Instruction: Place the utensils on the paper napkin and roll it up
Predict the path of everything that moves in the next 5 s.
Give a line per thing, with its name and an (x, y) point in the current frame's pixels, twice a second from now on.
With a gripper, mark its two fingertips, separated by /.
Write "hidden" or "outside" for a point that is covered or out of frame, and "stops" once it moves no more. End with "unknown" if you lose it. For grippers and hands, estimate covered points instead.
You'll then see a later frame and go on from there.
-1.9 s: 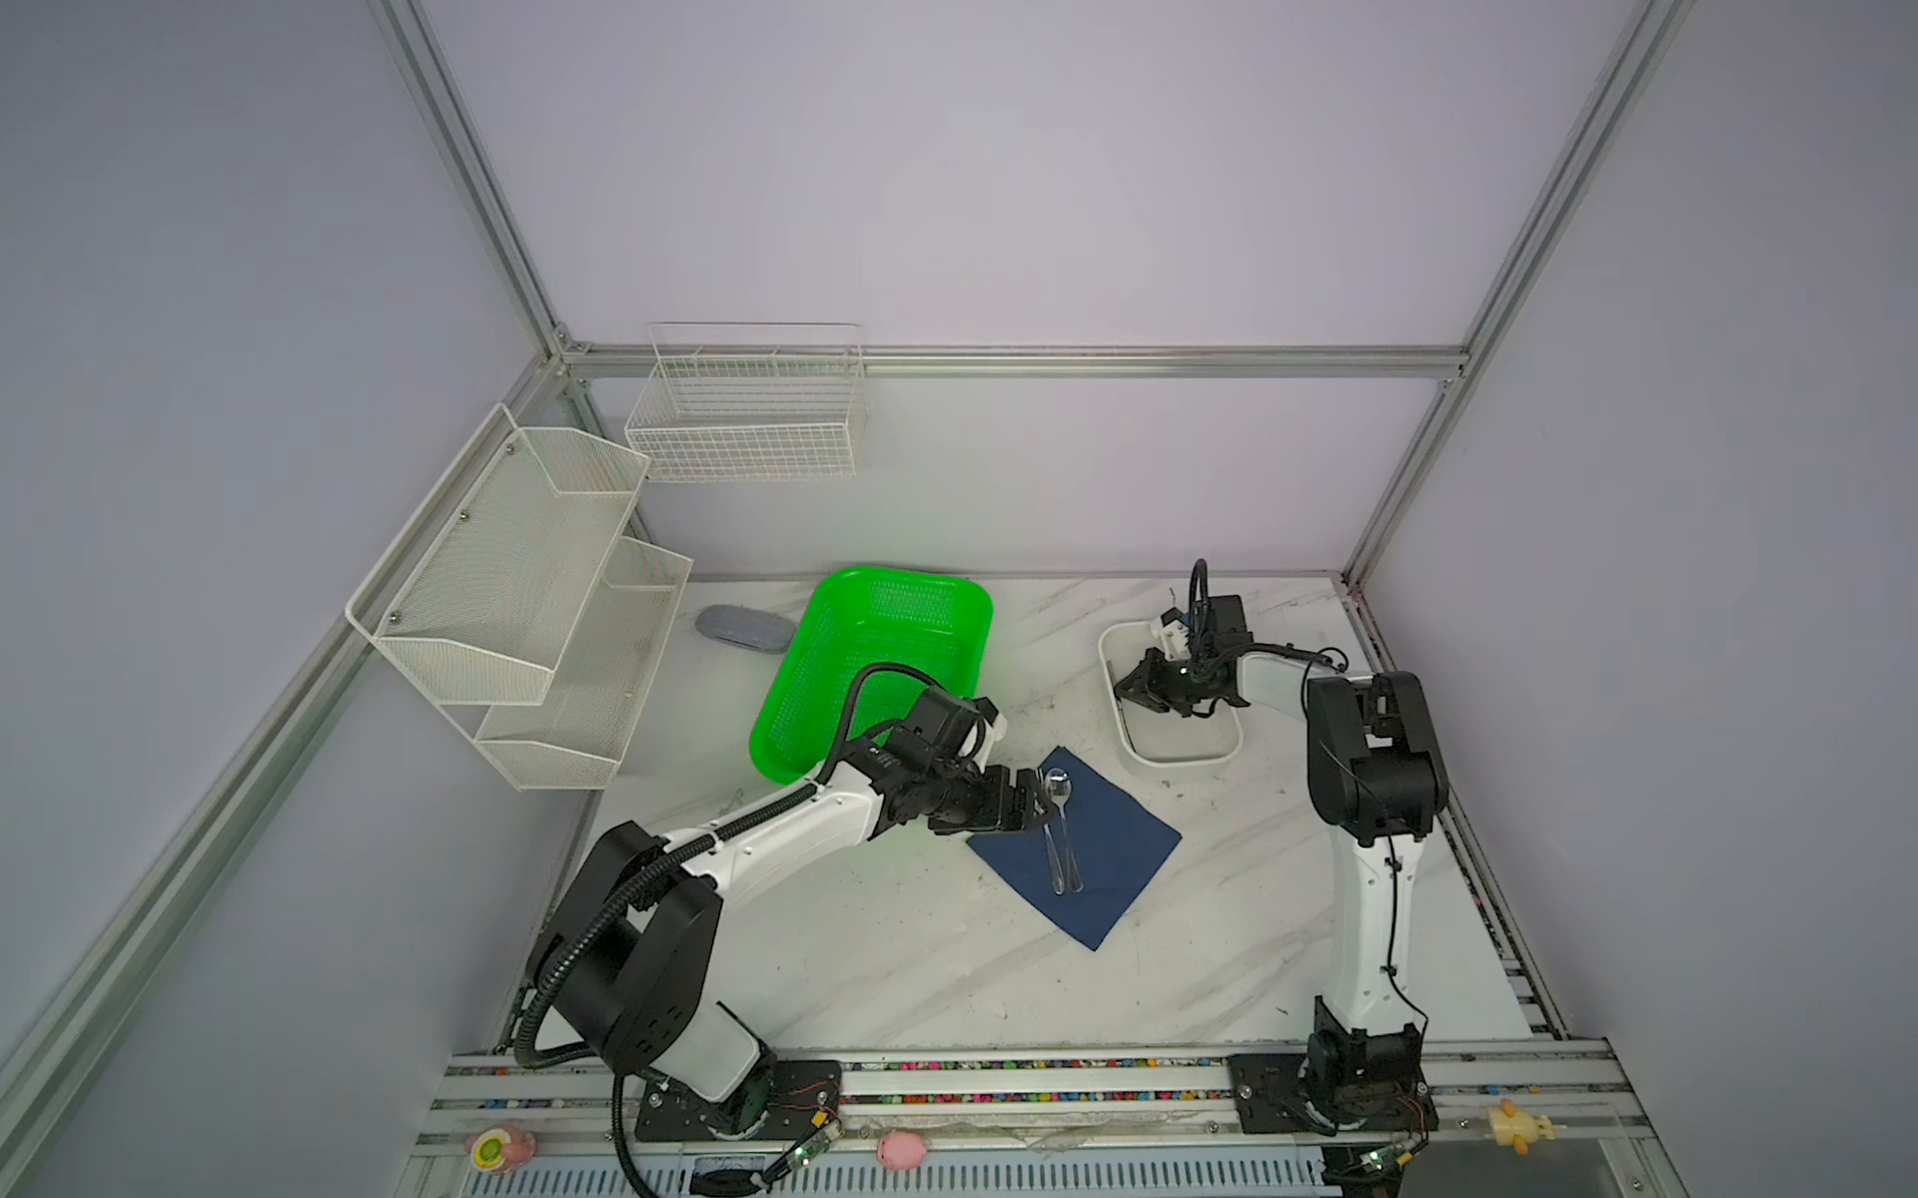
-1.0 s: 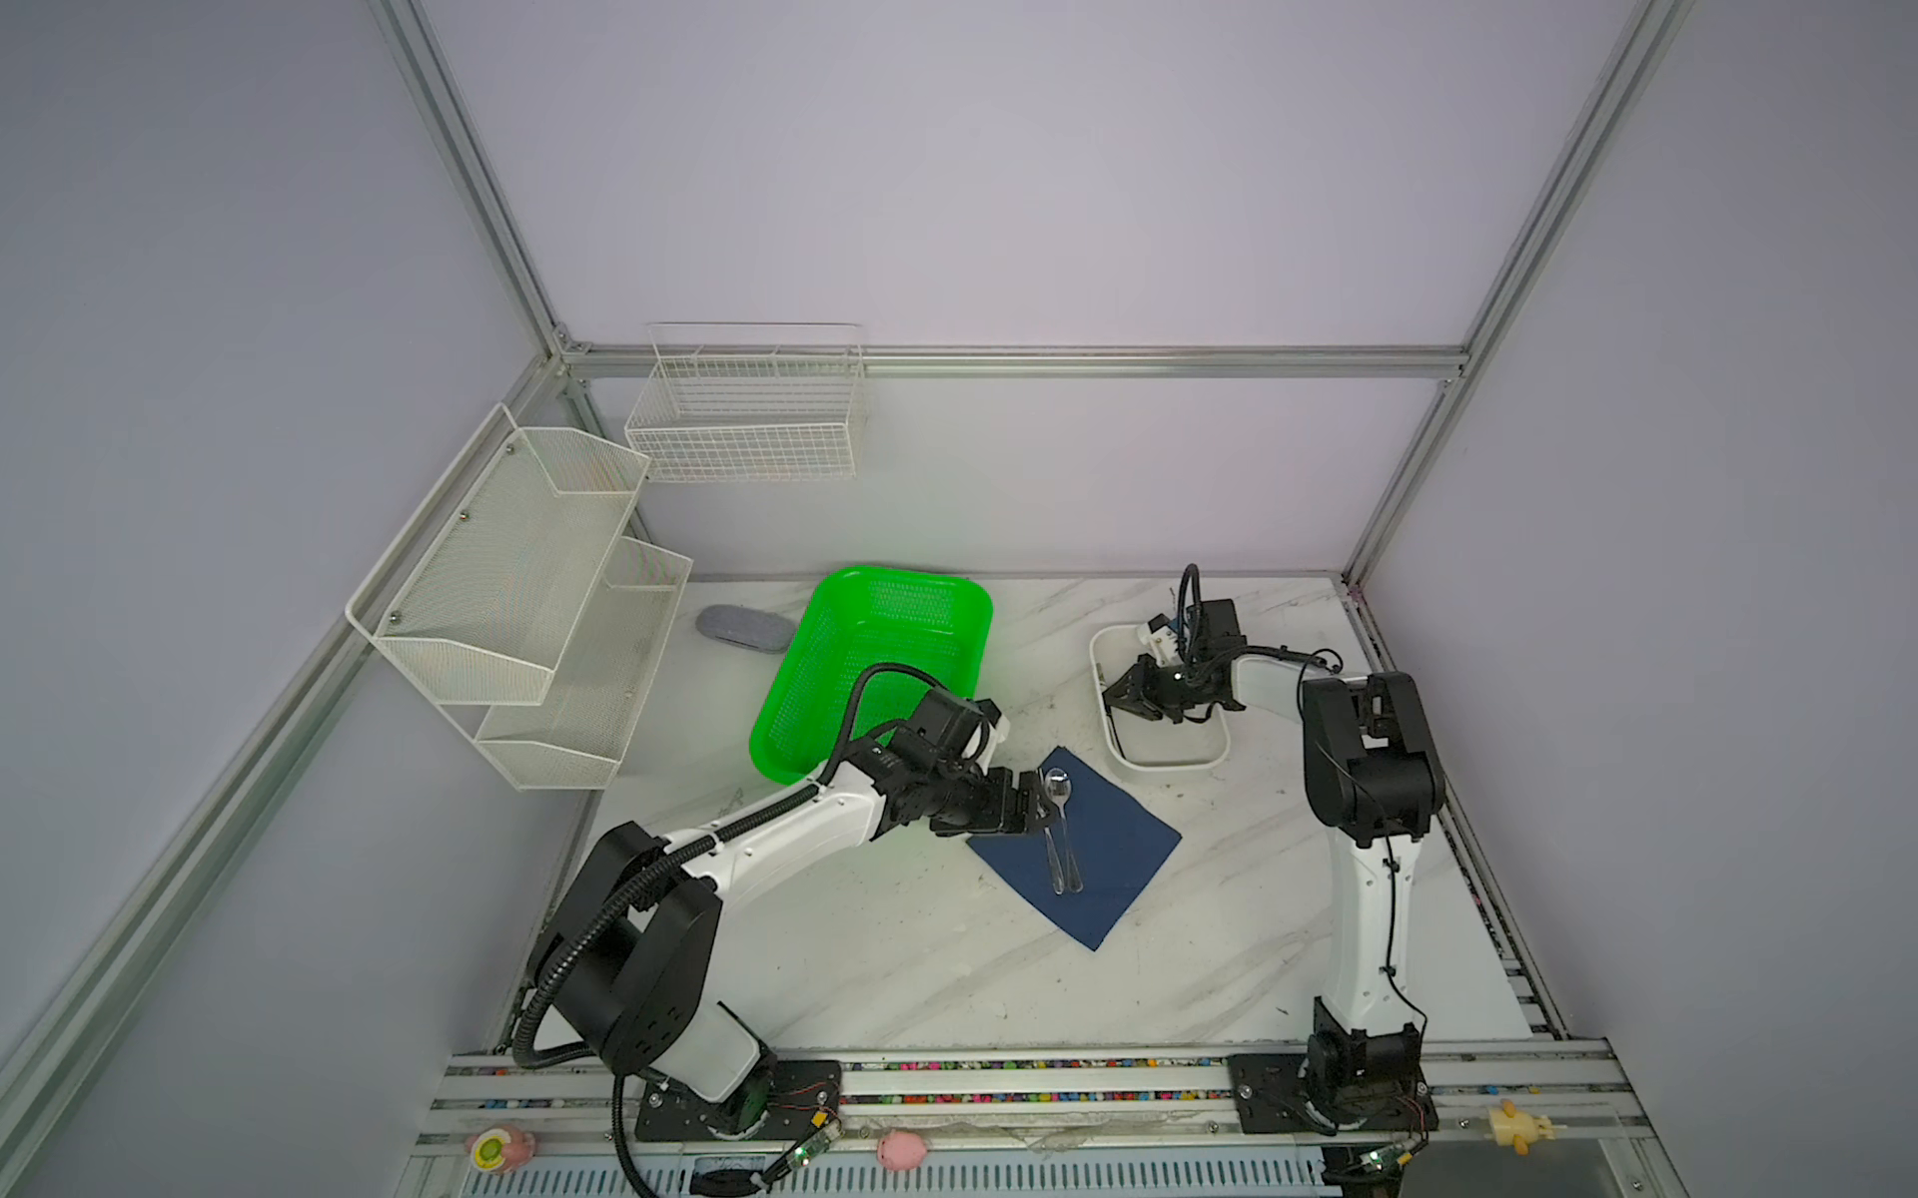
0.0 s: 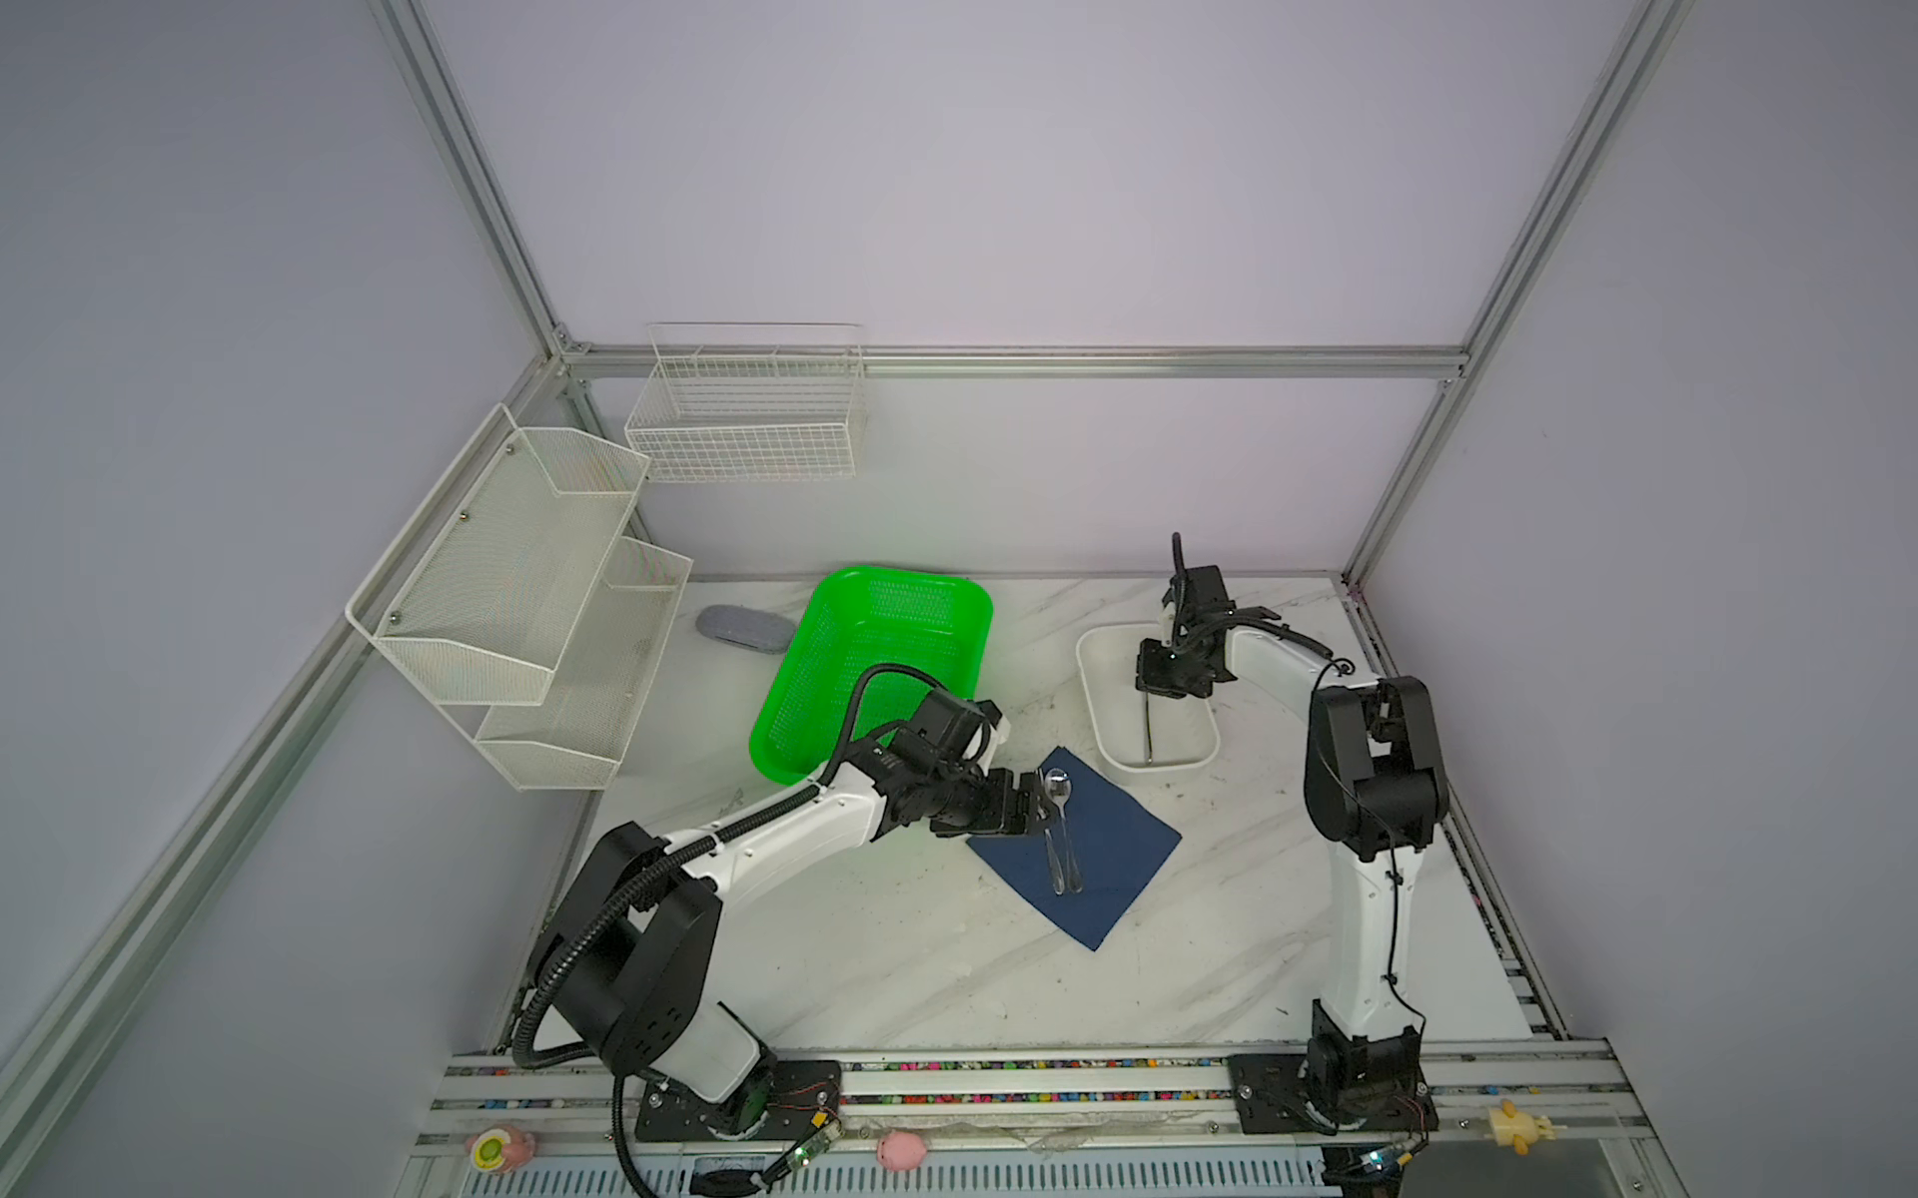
metal knife: (1145, 710) (1139, 712) (1134, 716) (1129, 724) (1127, 728) (1124, 728) (1121, 719) (1160, 708) (1148, 712) (1102, 792) (1091, 819)
robot's left gripper: (994, 821)/(1054, 818) (994, 821)/(1054, 817) (994, 821)/(1054, 817) (994, 821)/(1054, 817) (994, 821)/(1054, 817) (994, 822)/(1054, 818) (1027, 776)/(1086, 771) (1028, 758)/(1088, 753) (1009, 756)/(1066, 750) (988, 801)/(1046, 792) (995, 809)/(1053, 801)
robot's right gripper: (1141, 683)/(1144, 684) (1128, 697)/(1132, 697) (1127, 703)/(1133, 703) (1117, 706)/(1125, 706) (1108, 705)/(1123, 706) (1099, 714)/(1114, 712) (1111, 702)/(1114, 702) (1148, 674)/(1151, 674) (1146, 650)/(1149, 650) (1094, 769)/(1096, 770) (1082, 792)/(1084, 792)

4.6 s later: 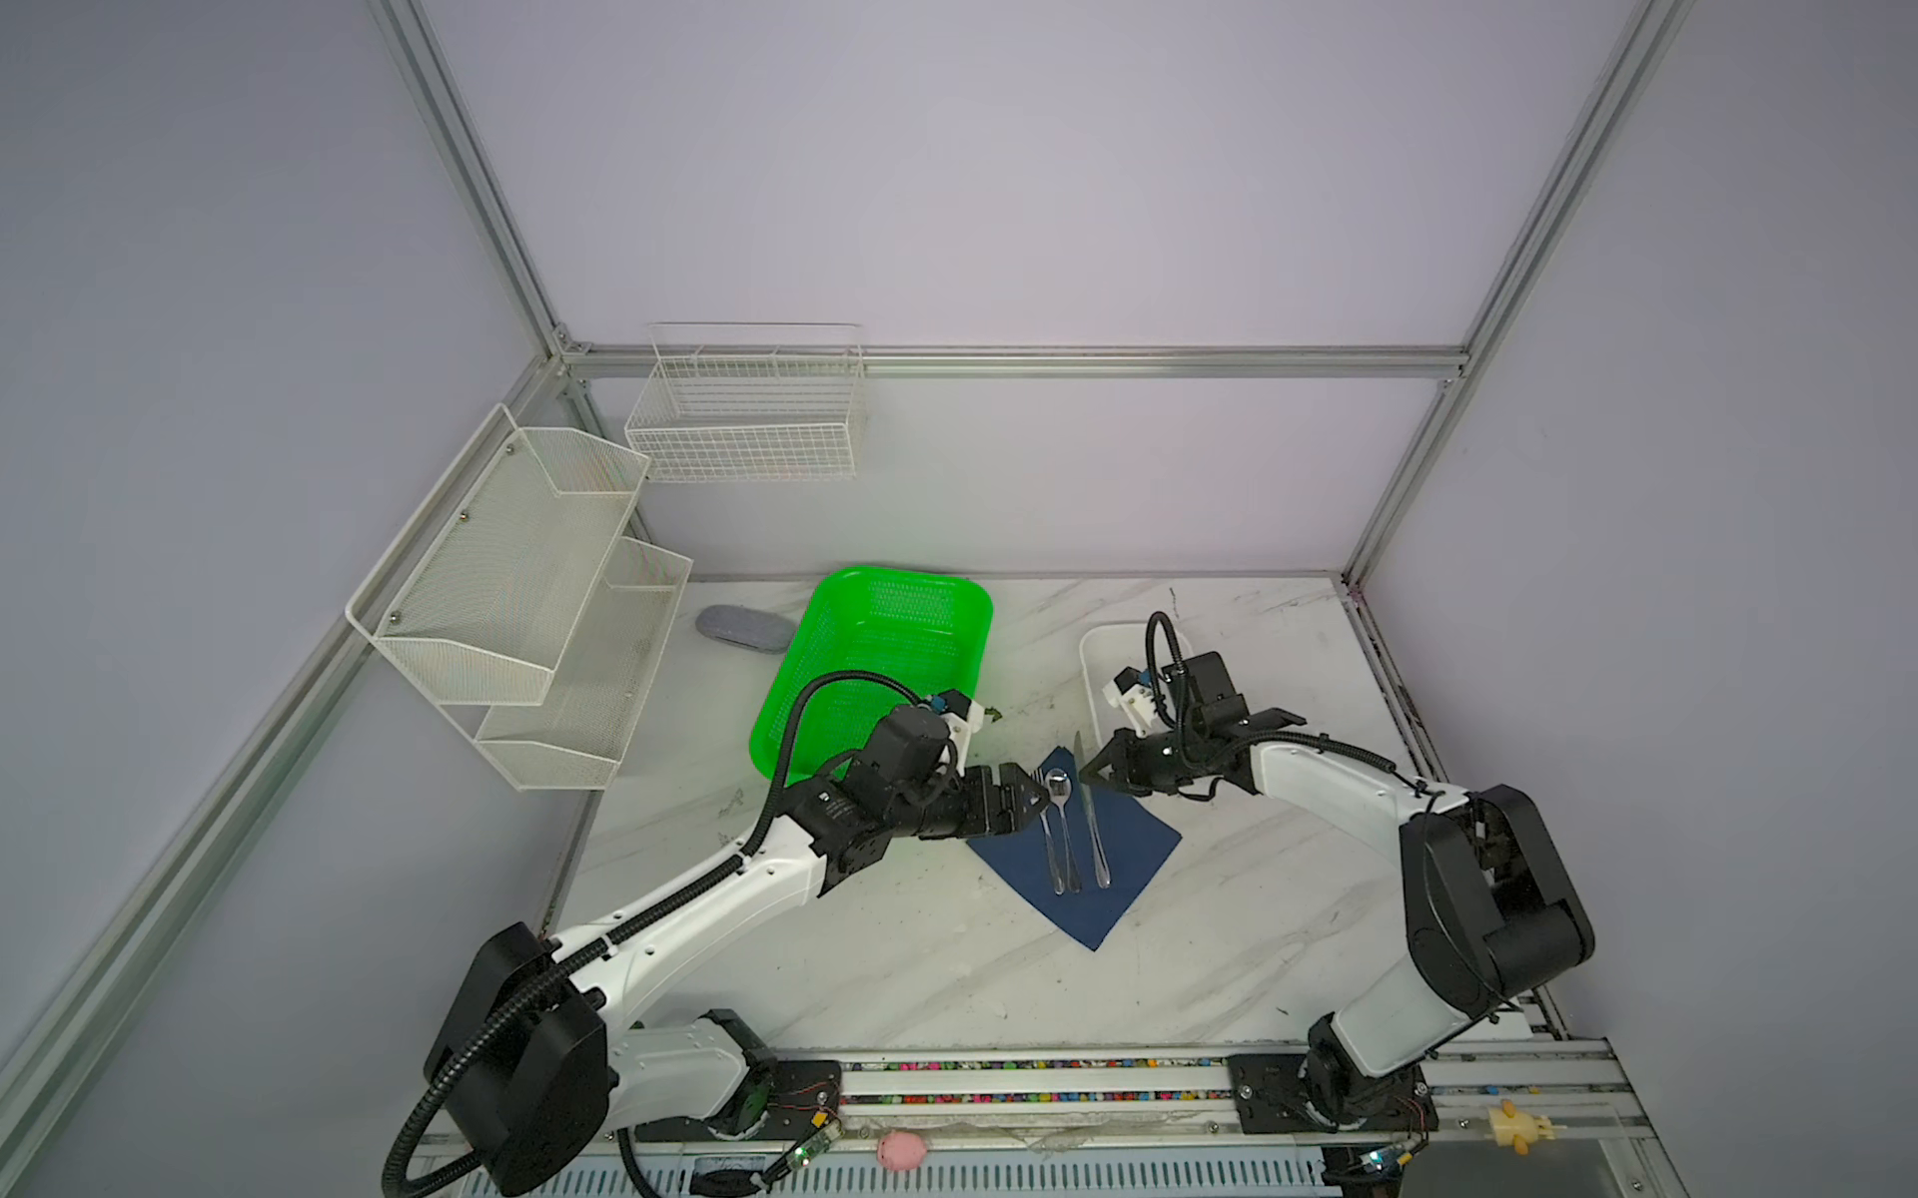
robot's left gripper: (990, 806)/(1048, 797) (994, 809)/(1052, 801) (994, 810)/(1052, 802) (993, 809)/(1051, 801) (993, 810)/(1052, 801) (994, 810)/(1052, 802) (994, 810)/(1052, 802) (994, 811)/(1052, 803) (1022, 855)/(1077, 855) stops
robot's right gripper: (1082, 775)/(1084, 776) (1081, 788)/(1083, 789) (1082, 772)/(1084, 772) (1108, 768)/(1110, 769) (1071, 778)/(1074, 778) (1072, 785)/(1074, 786) (1074, 788)/(1082, 790) (1085, 769)/(1096, 771) (1133, 855)/(1144, 858) (1128, 911)/(1140, 920) (1108, 928)/(1124, 940)

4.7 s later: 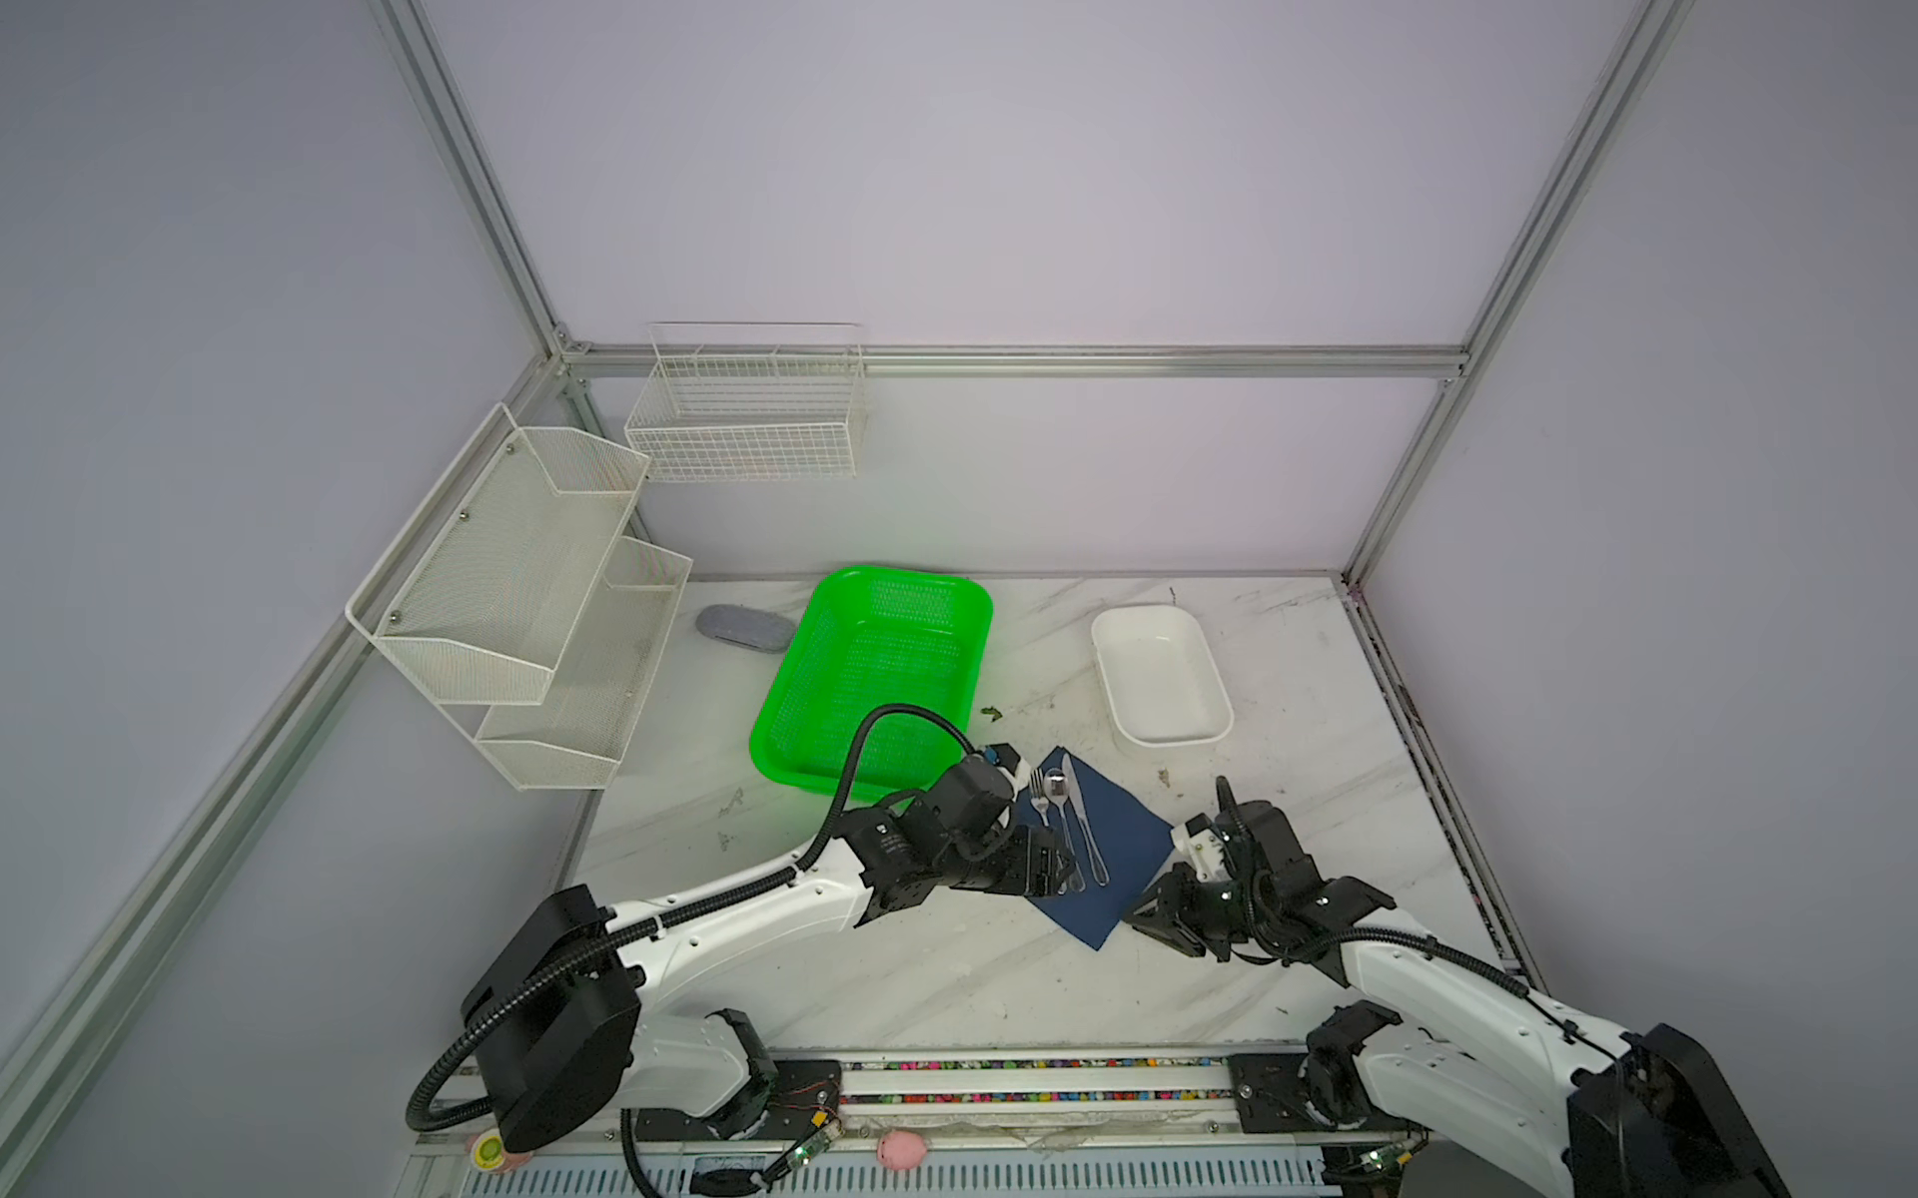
robot's left gripper: (1019, 863)/(1073, 865) (1015, 867)/(1073, 869) (1013, 869)/(1071, 872) (1010, 872)/(1069, 875) (1030, 877)/(1072, 880) (1049, 897)/(1071, 898) (1054, 883)/(1073, 883) (1051, 872)/(1070, 870) (1051, 874)/(1071, 872) (1057, 863)/(1081, 861) (1102, 866)/(1116, 866)
robot's right gripper: (1122, 914)/(1134, 925) (1099, 938)/(1116, 951) (1091, 924)/(1109, 939) (1081, 889)/(1098, 908) (1067, 851)/(1084, 870) (1069, 849)/(1085, 867) (1076, 847)/(1092, 865) (1097, 856)/(1106, 863) (1116, 867)/(1125, 871) stops

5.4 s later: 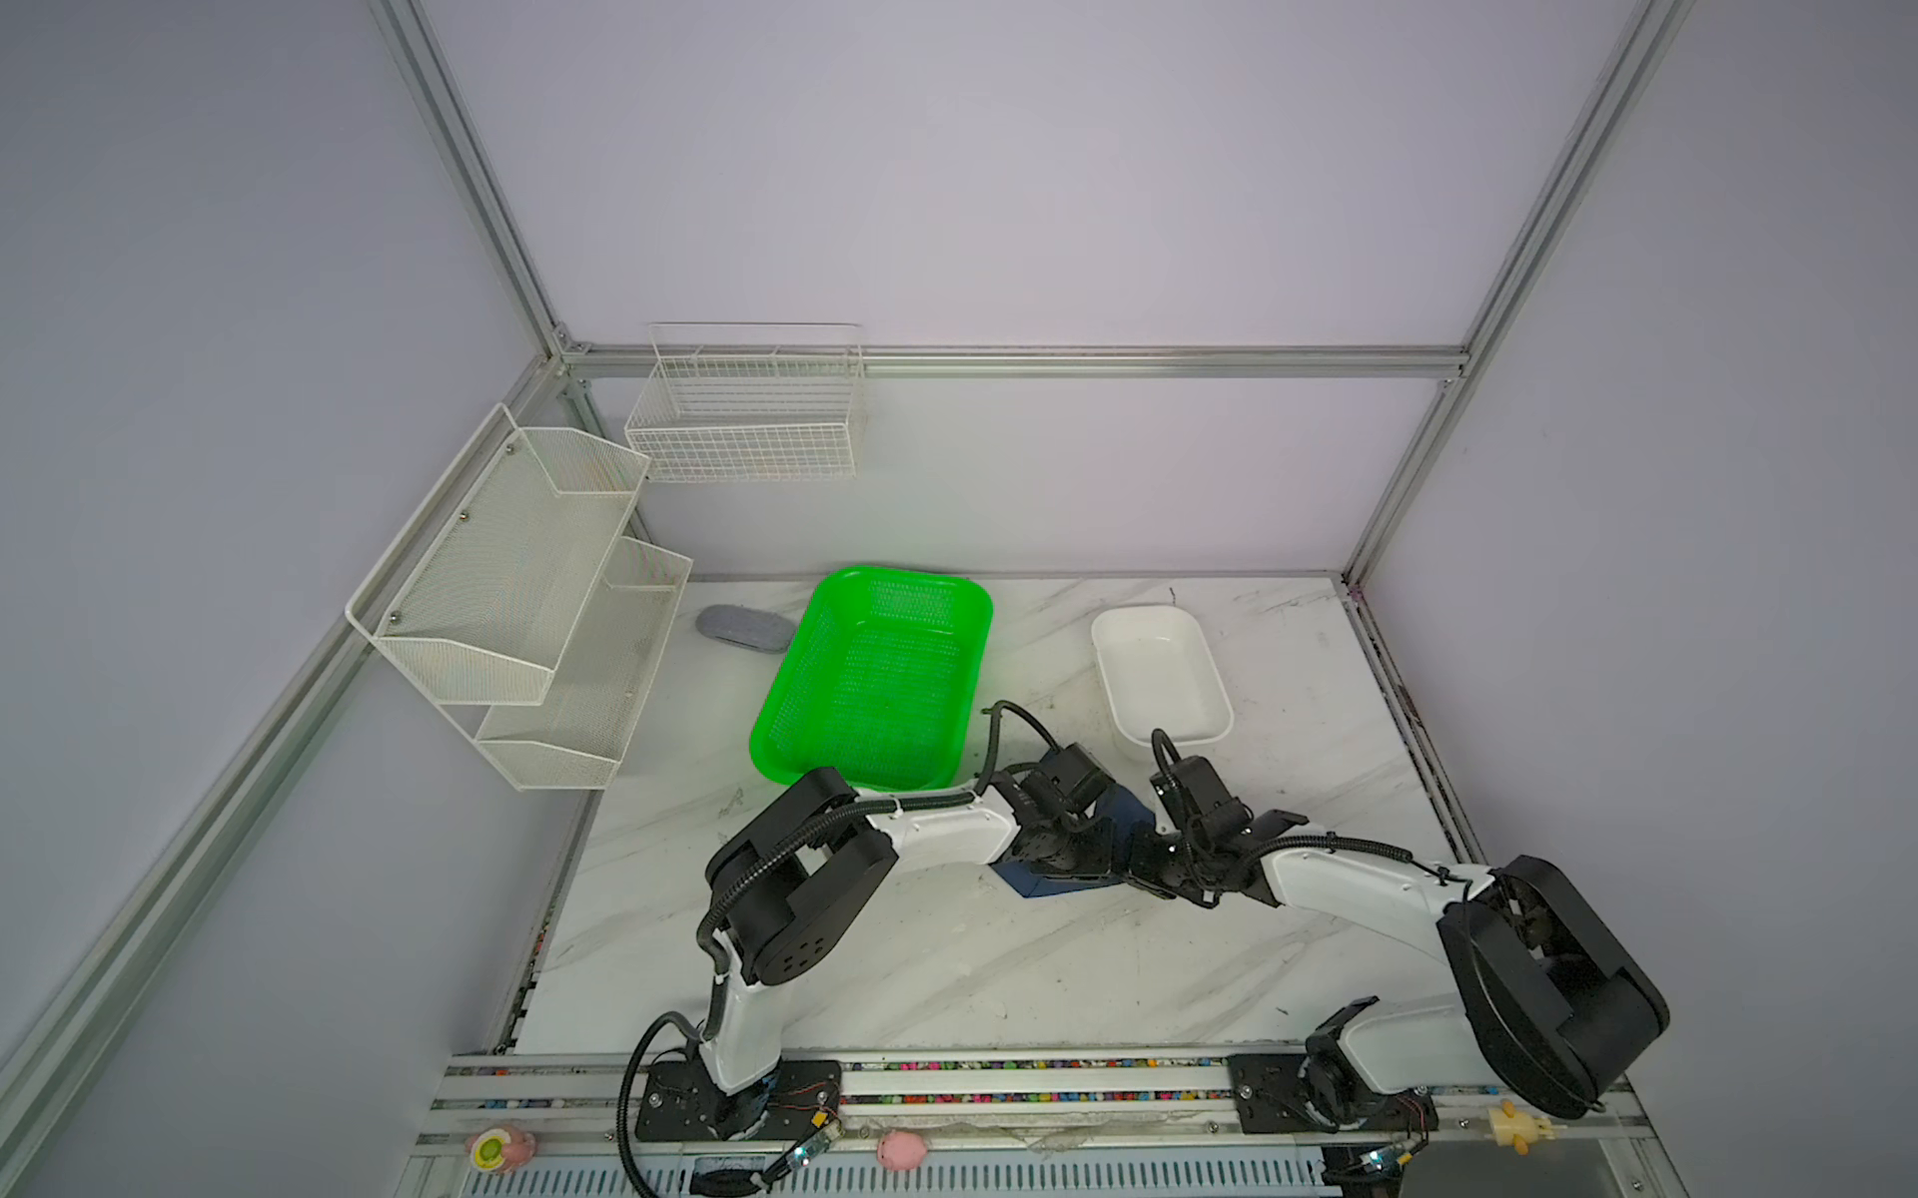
robot's left gripper: (1103, 870)/(1117, 870) (1103, 871)/(1117, 872) (1103, 872)/(1117, 872) (1103, 871)/(1117, 872) (1103, 872)/(1117, 872) (1103, 871)/(1117, 871) (1100, 866)/(1113, 867) (1096, 859)/(1104, 859) (1067, 846)/(1077, 845) (1042, 817)/(1083, 804) (1037, 825)/(1083, 802)
robot's right gripper: (1115, 868)/(1124, 872) (1162, 827)/(1182, 845) (1148, 832)/(1164, 854) (1131, 846)/(1144, 870) (1132, 843)/(1143, 869) (1140, 817)/(1148, 832) (1134, 819)/(1135, 822) (1103, 818)/(1106, 820) (1083, 825)/(1086, 827) (1066, 833)/(1072, 837) (1054, 836)/(1069, 844)

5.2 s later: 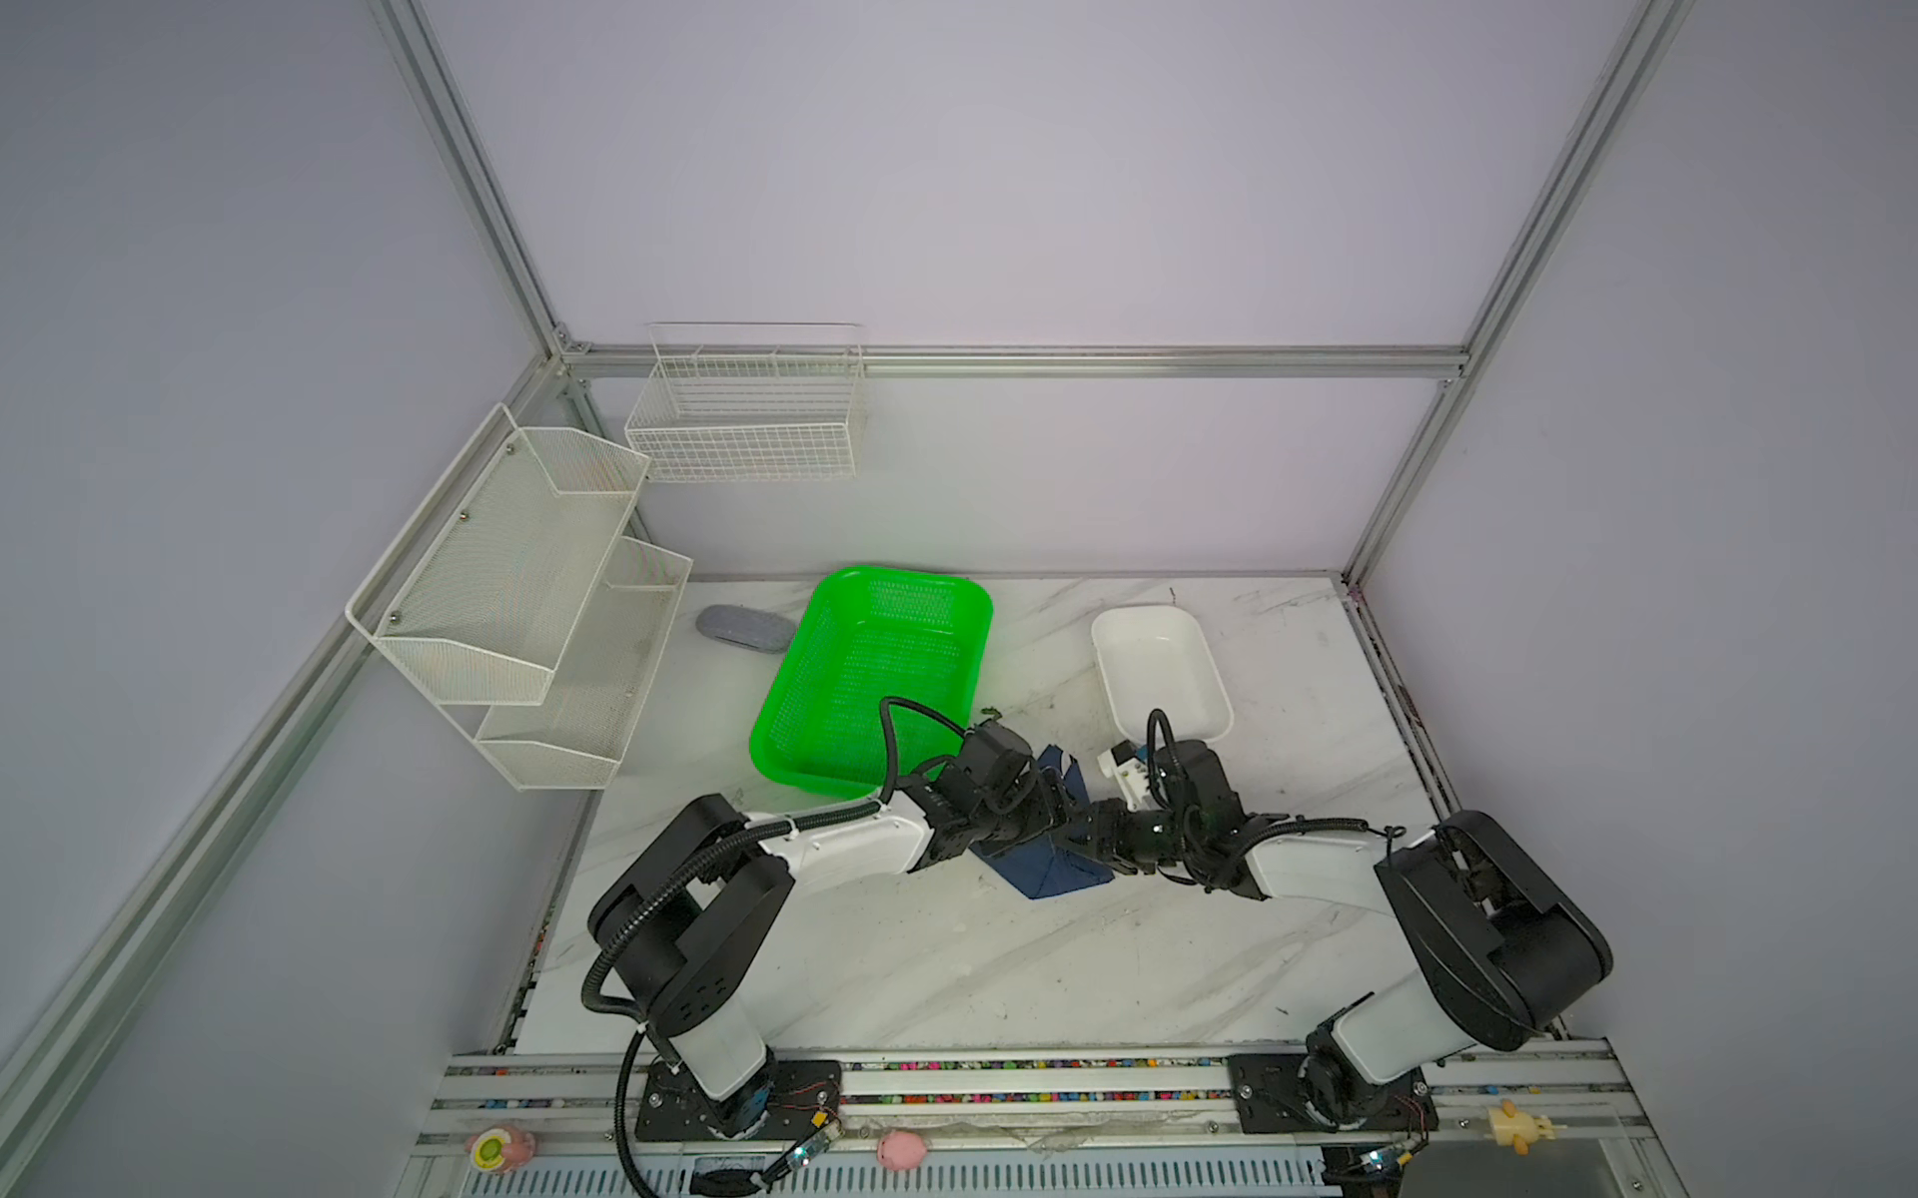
robot's left gripper: (1034, 829)/(1081, 805) (1038, 831)/(1070, 815) (1040, 832)/(1049, 828) (1041, 830)/(1044, 830) (1026, 836)/(1028, 835) stops
robot's right gripper: (1053, 838)/(1069, 846) (1052, 841)/(1069, 849) (1054, 841)/(1071, 848) (1077, 834)/(1093, 840) (1101, 848)/(1109, 851) (1090, 862)/(1094, 864) (1078, 879)/(1080, 880) (1067, 873)/(1069, 874) (1064, 883)/(1066, 884) (1079, 879)/(1081, 880) (1087, 873)/(1089, 874)

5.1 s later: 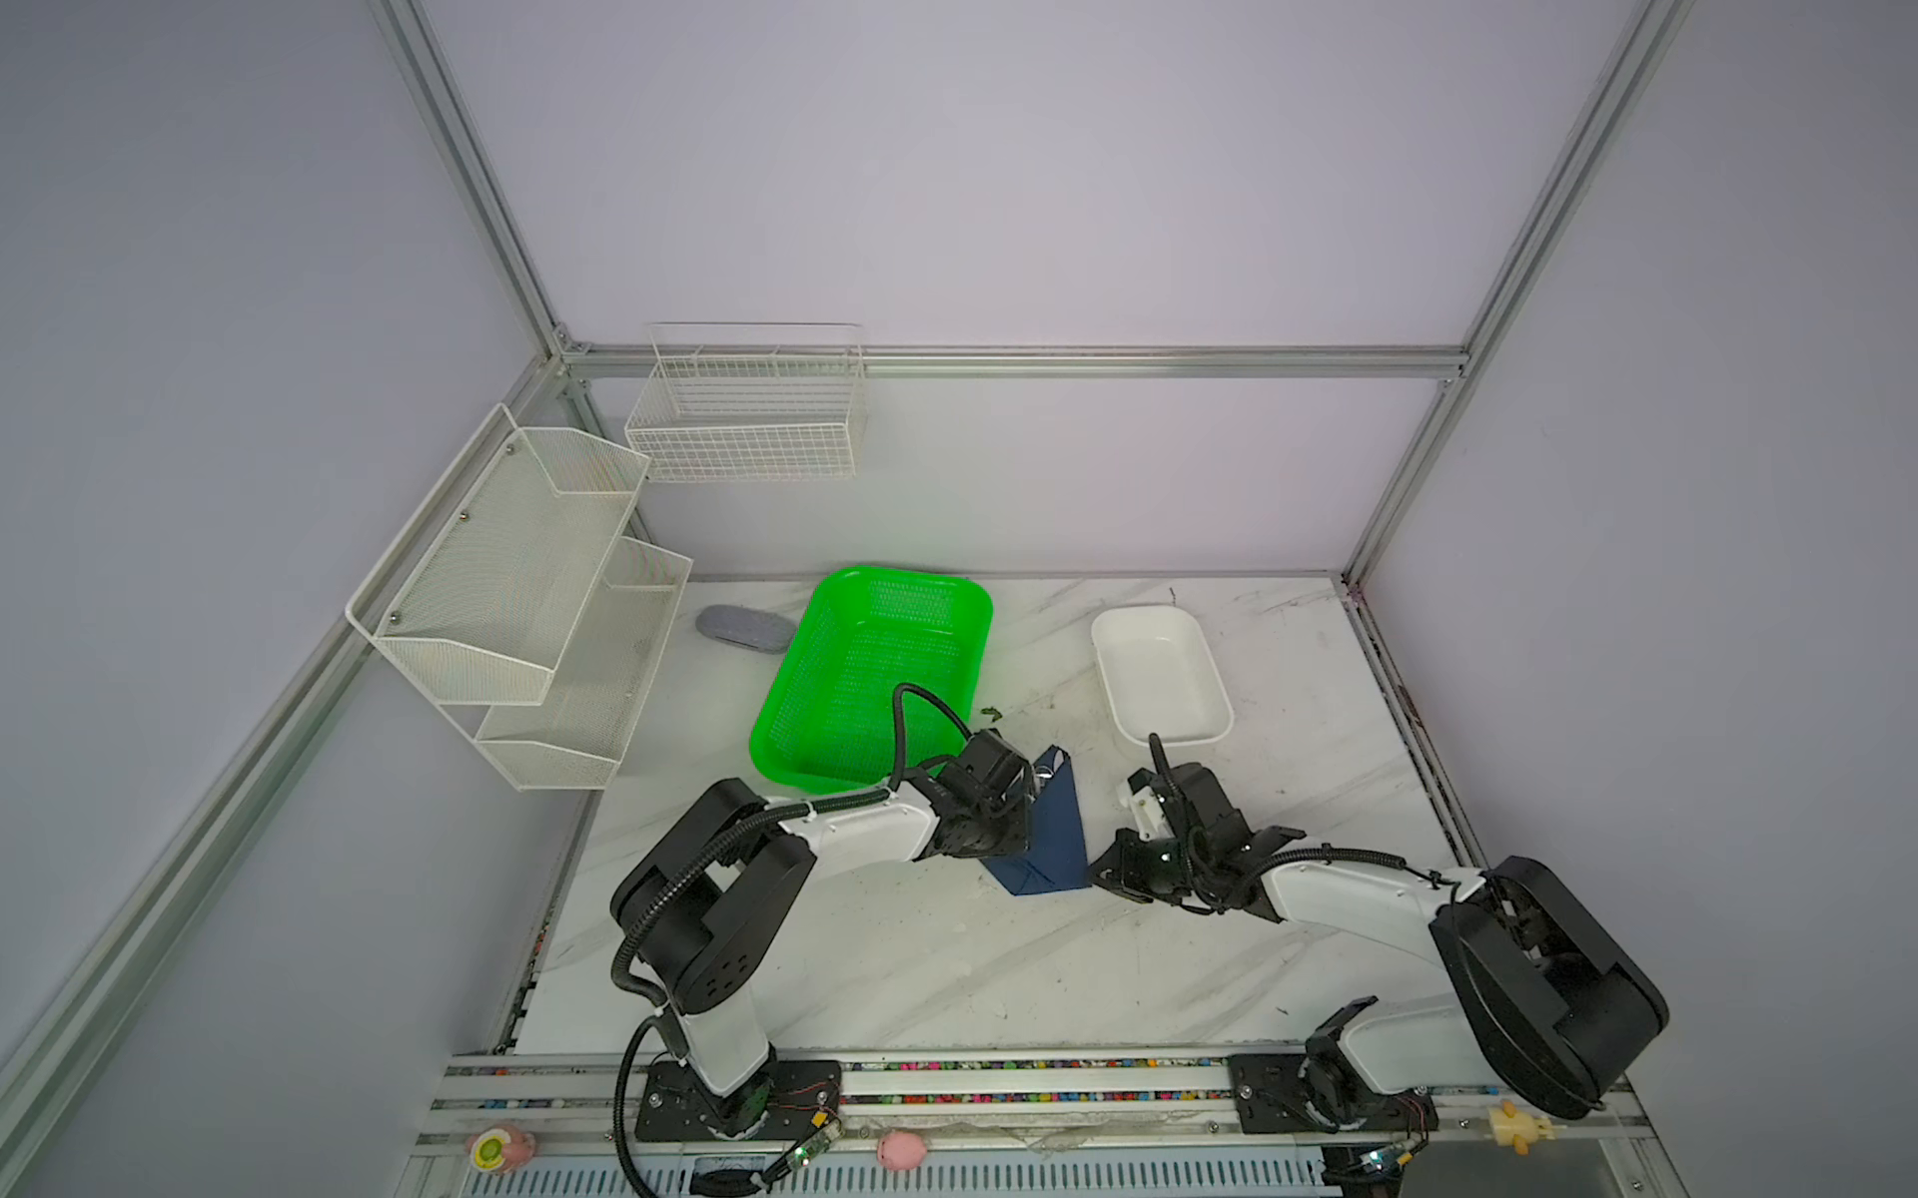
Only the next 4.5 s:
robot's left gripper: (1014, 834)/(1017, 834) (1013, 834)/(1016, 834) (1013, 834)/(1016, 834) (992, 816)/(1025, 811) (961, 838)/(999, 827) (957, 844)/(992, 835) (969, 844)/(980, 841) (980, 837)/(982, 837) (1007, 831)/(1009, 831) (1034, 819)/(1036, 819)
robot's right gripper: (1088, 875)/(1090, 875) (1061, 856)/(1063, 857) (1042, 866)/(1044, 867) stops

